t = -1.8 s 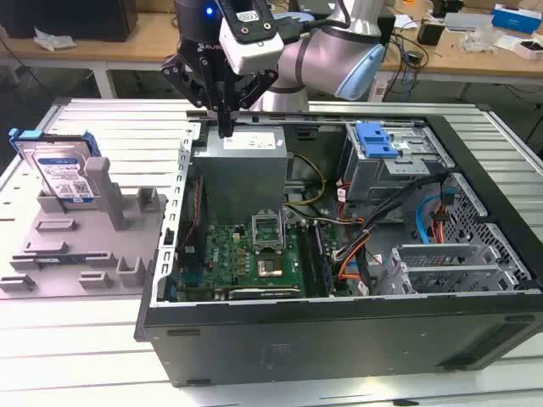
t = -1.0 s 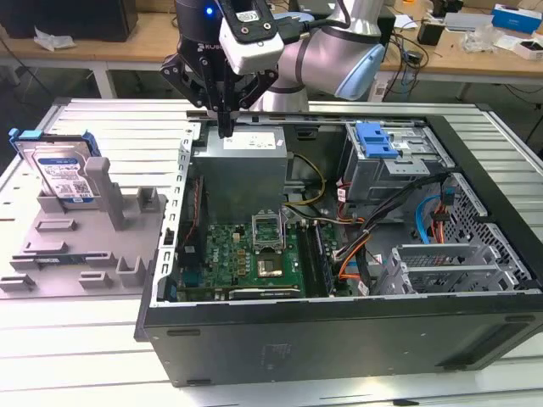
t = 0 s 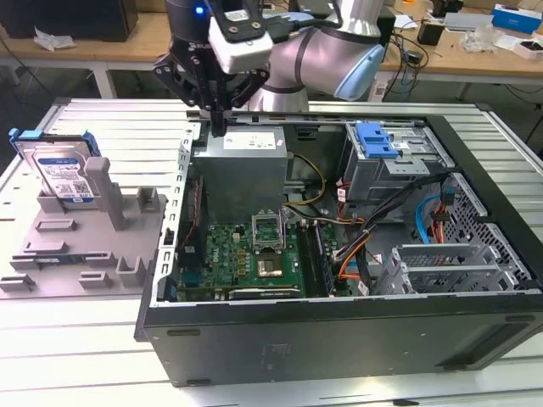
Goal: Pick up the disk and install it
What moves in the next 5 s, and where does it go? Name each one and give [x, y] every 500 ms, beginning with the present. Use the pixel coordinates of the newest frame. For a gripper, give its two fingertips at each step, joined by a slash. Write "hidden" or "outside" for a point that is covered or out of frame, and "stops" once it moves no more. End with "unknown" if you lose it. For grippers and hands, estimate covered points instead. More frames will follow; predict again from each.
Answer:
gripper: [220, 132]/[220, 132] [202, 130]/[202, 129] [178, 127]/[178, 127] [158, 125]/[158, 125] [140, 123]/[140, 123] [127, 119]/[126, 119] [106, 113]/[106, 113] [92, 109]/[92, 109] [73, 105]/[73, 105] stops

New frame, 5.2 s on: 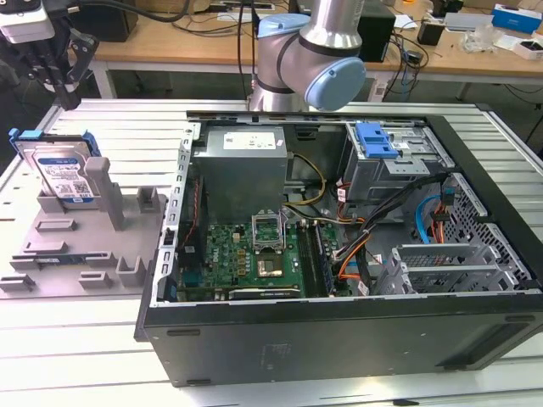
gripper: [72, 105]/[72, 105] [72, 105]/[72, 105] [72, 105]/[71, 105] [70, 105]/[70, 105] [69, 106]/[69, 106] [75, 104]/[60, 108] [79, 102]/[54, 110] [80, 101]/[51, 111] stops

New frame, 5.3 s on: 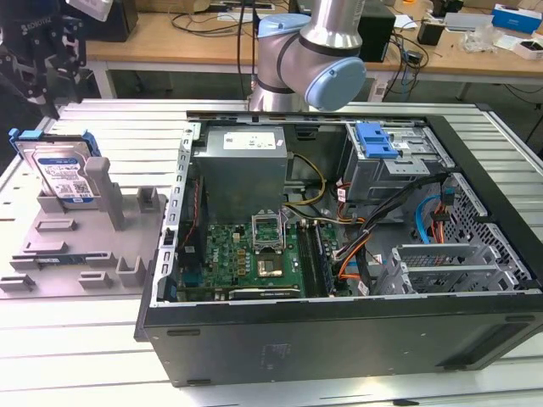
gripper: [74, 101]/[53, 115] [72, 102]/[54, 117] [72, 103]/[56, 118] [73, 103]/[59, 118] [77, 102]/[64, 118] [68, 103]/[54, 119] [56, 103]/[42, 118] [48, 102]/[33, 117] [42, 104]/[28, 119] [39, 107]/[26, 123] [38, 111]/[25, 126]

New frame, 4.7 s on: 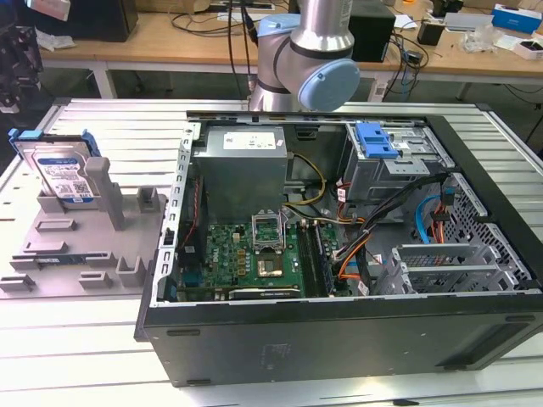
gripper: [39, 109]/[25, 124] [38, 112]/[25, 128] [38, 116]/[26, 132] [38, 120]/[26, 136] [40, 123]/[28, 139] [40, 128]/[29, 144] [41, 132]/[30, 148] [42, 135]/[31, 151] [43, 138]/[33, 154] [45, 141]/[35, 157] [46, 143]/[36, 159]

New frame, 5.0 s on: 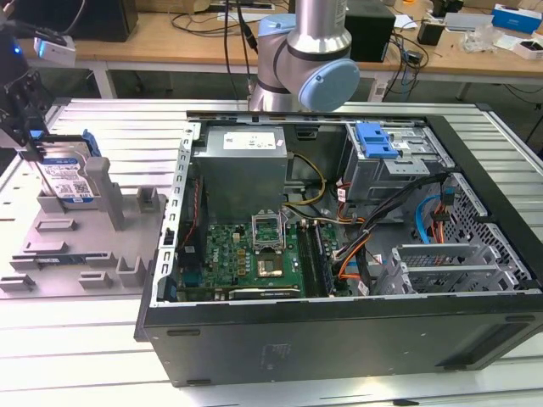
hard disk in blue caddy: [64, 172] [64, 172] [65, 172] [65, 172] [65, 172] [65, 172] [65, 172] [63, 169] [59, 159] [52, 146] [46, 132]
gripper: [46, 143]/[36, 159] [45, 146]/[38, 159] [46, 147]/[39, 160] [45, 148]/[38, 161] [45, 149]/[38, 162] [45, 151]/[38, 162] [45, 151]/[38, 162] [43, 148]/[37, 159] [37, 137]/[30, 148] [29, 122]/[21, 133] [21, 108]/[13, 118]

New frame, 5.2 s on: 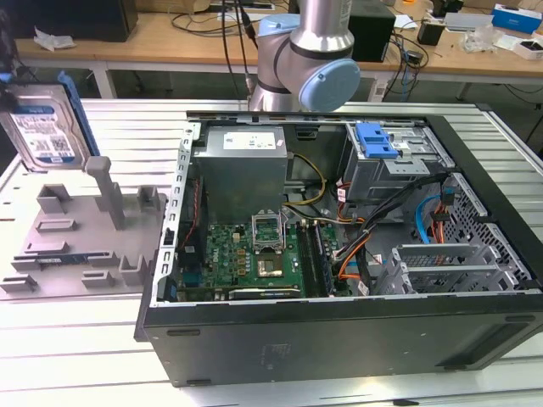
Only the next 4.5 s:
hard disk in blue caddy: [43, 127] [34, 108] [23, 85] [11, 63] [9, 58] [14, 58] [23, 63] [32, 68] [39, 74] [48, 79]
gripper: [15, 98]/[7, 108] [5, 79]/outside outside outside outside outside outside outside [1, 34]/outside [14, 40]/[2, 52]

